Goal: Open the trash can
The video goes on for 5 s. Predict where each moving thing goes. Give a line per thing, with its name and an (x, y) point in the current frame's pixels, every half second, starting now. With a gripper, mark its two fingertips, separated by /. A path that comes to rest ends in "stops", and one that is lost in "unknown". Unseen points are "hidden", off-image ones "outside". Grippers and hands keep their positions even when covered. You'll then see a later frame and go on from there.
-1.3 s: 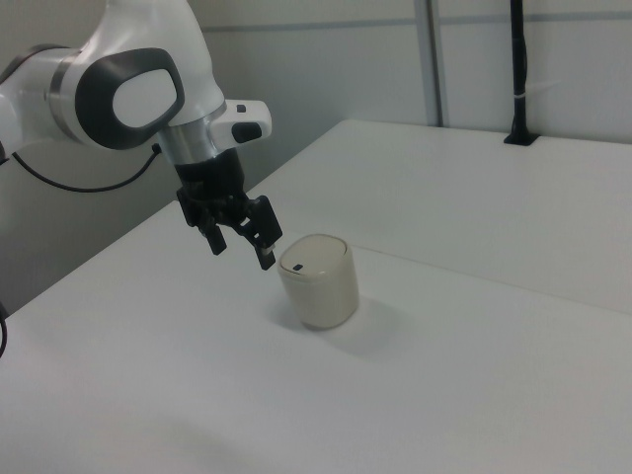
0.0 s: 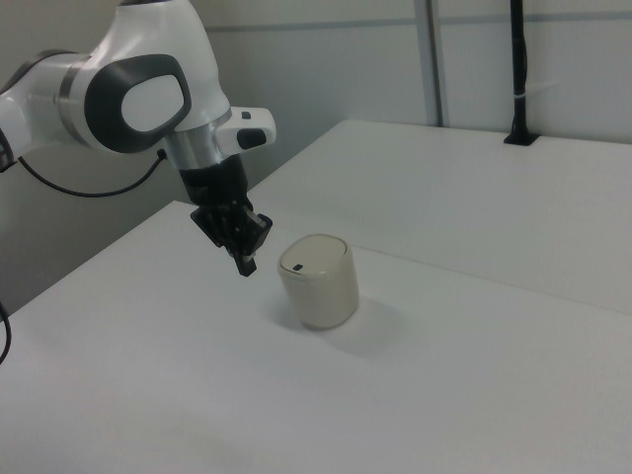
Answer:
white trash can lid: (313, 254) (313, 254) (313, 254) (313, 254) (313, 254) (315, 246) (317, 237) (319, 231) (320, 227) (321, 224) (322, 222)
gripper: (250, 271)/(250, 271) (266, 275)/(265, 275) (293, 261)/(292, 261) (298, 255)/(298, 254) (302, 262)/(301, 262) (298, 262)/(297, 262) (295, 248)/(295, 248) (285, 222)/(285, 221) (268, 231)/(267, 231) (277, 249)/(277, 249) (288, 250)/(266, 247)

